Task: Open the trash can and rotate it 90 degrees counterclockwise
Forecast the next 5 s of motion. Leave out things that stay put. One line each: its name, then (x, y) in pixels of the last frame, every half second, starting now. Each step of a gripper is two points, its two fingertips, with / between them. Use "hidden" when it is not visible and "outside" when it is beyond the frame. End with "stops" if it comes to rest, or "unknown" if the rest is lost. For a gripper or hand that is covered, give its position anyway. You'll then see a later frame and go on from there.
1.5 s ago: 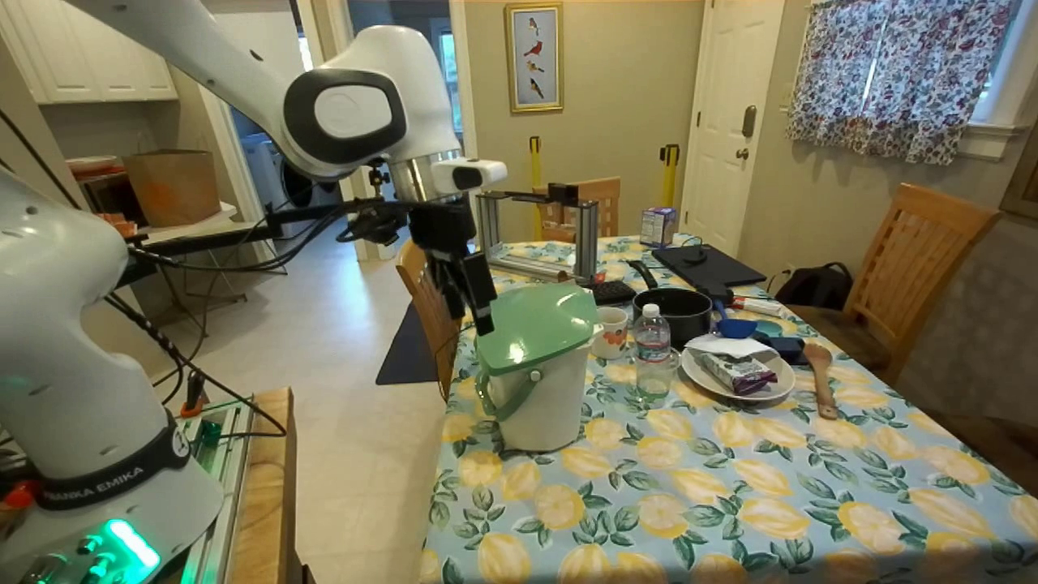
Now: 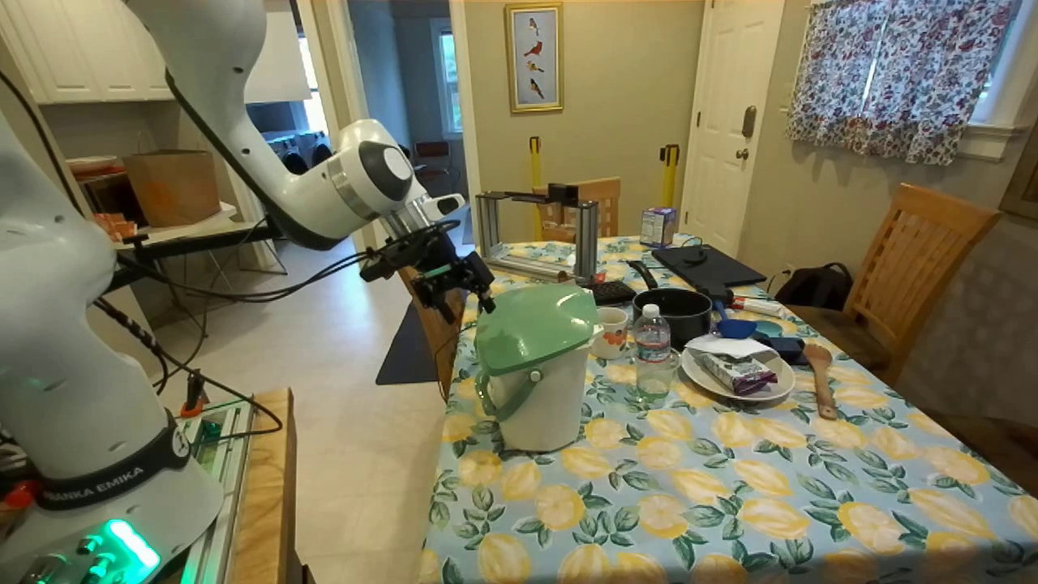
gripper: (491, 310)/(456, 321) (494, 312)/(460, 325) (512, 304)/(484, 316) (515, 306)/(494, 314) (502, 302)/(482, 312) (489, 304)/(469, 320) (490, 303)/(471, 323) (499, 302)/(480, 323) (499, 303)/(483, 326) (500, 297)/(485, 321) (498, 289)/(484, 313)

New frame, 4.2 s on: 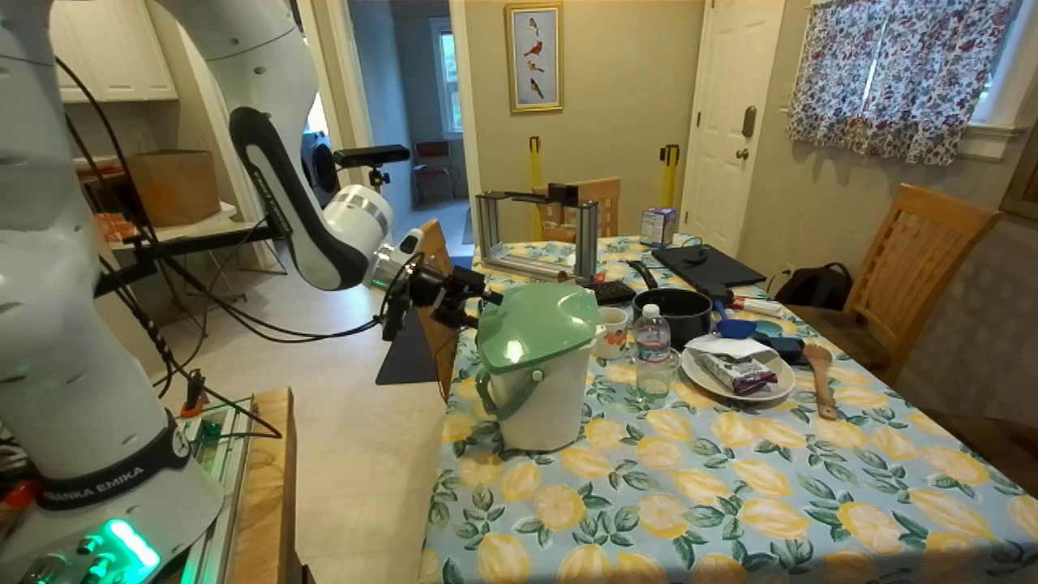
gripper: (500, 300)/(485, 324) (498, 293)/(484, 317) (500, 279)/(486, 303) (503, 235)/(494, 261) (523, 208)/(511, 233) (545, 198)/(529, 223) (560, 184)/(544, 210) (551, 183)/(533, 206) (523, 188)/(509, 199) (487, 243)/(484, 234) (482, 289)/(477, 269)

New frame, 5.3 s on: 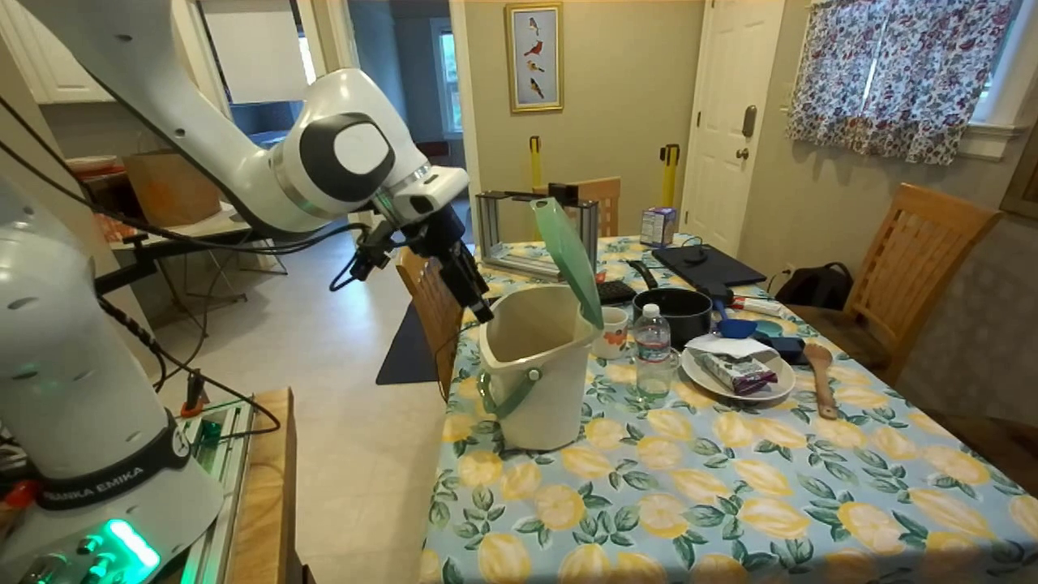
white trash can with green lid: (543, 346) (543, 346) (543, 346) (543, 346) (544, 346) (544, 345) (539, 344) (529, 347) (524, 349) stops
gripper: (489, 317)/(485, 292) (492, 350)/(492, 319) (491, 364)/(500, 328) (487, 352)/(503, 317) (492, 367)/(510, 334) (487, 366)/(503, 336) (478, 366)/(492, 338) (488, 364)/(495, 349) (505, 362)/(507, 356) (520, 365)/(522, 360) (538, 375)/(539, 367)

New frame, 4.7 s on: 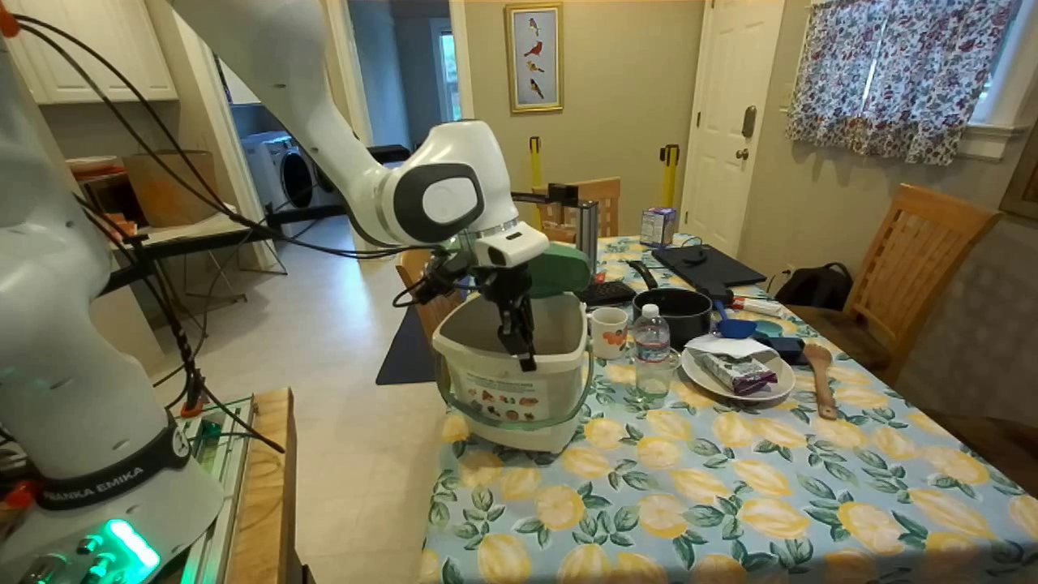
white trash can with green lid: (516, 352) (524, 355) (524, 353) (525, 348) (525, 342) (524, 337) (524, 334) stops
gripper: (531, 369)/(533, 363) (541, 377)/(544, 362) (540, 367)/(542, 337) (537, 342)/(537, 313) (543, 309)/(539, 282) (547, 292)/(540, 268) (553, 277)/(542, 256) (558, 266)/(546, 246) (559, 270)/(547, 250) (564, 262)/(551, 244) (568, 257)/(553, 239)

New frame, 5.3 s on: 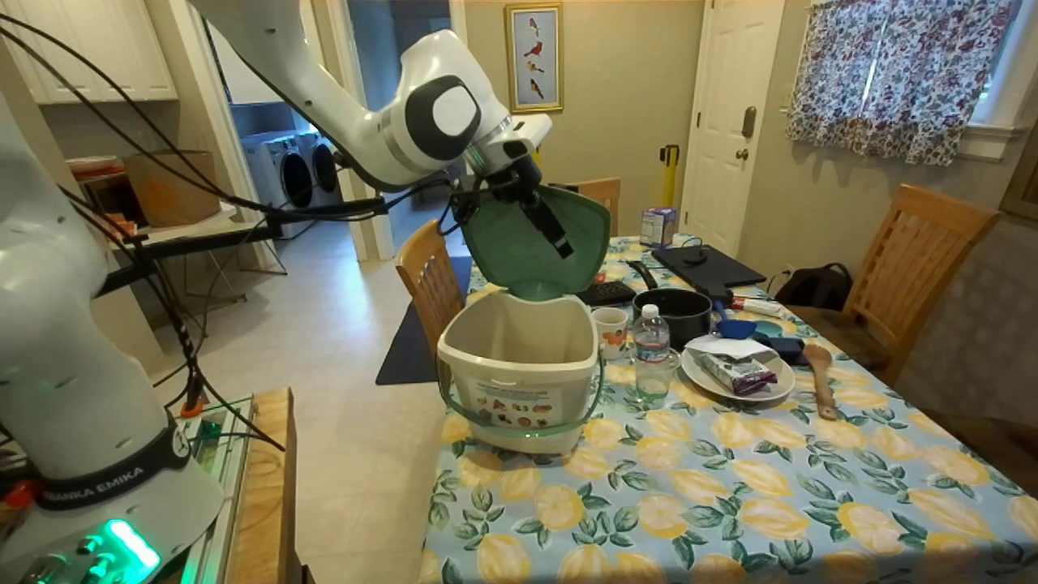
white trash can with green lid: (527, 326) (527, 325) (526, 324) (525, 323) (523, 321) (521, 320) (518, 318) (513, 317) (508, 316) (507, 321) (514, 367)
gripper: (568, 253)/(553, 236) (568, 250)/(551, 233) (573, 248)/(555, 233) (574, 247)/(556, 232) (568, 245)/(549, 230) (563, 245)/(546, 230) (554, 248)/(539, 235) (542, 251)/(529, 238) (533, 249)/(521, 237) stops

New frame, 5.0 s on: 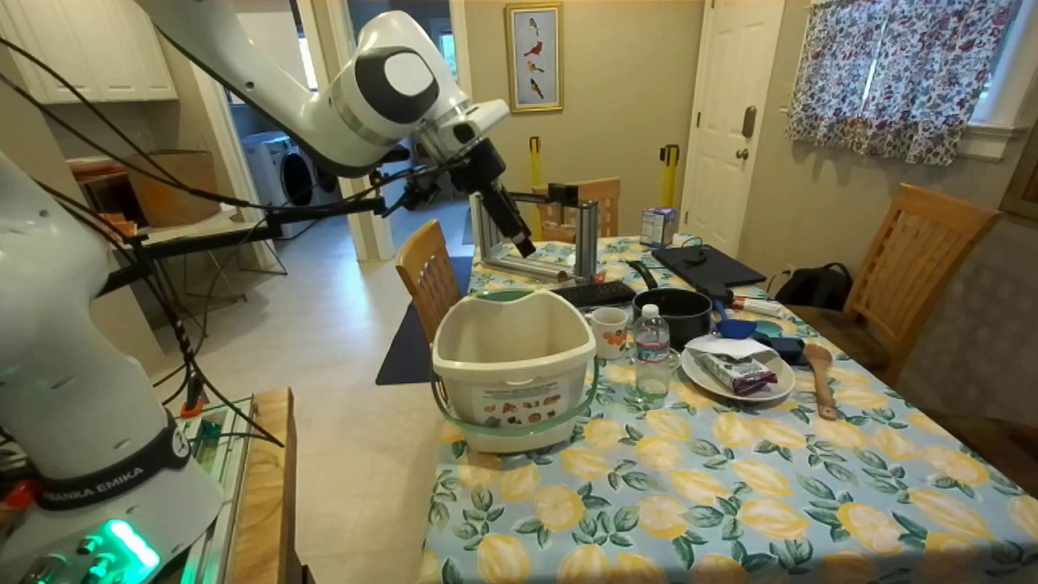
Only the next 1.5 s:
gripper: (532, 252)/(528, 237) (513, 265)/(512, 247) (469, 276)/(468, 255) (451, 273)/(447, 256)

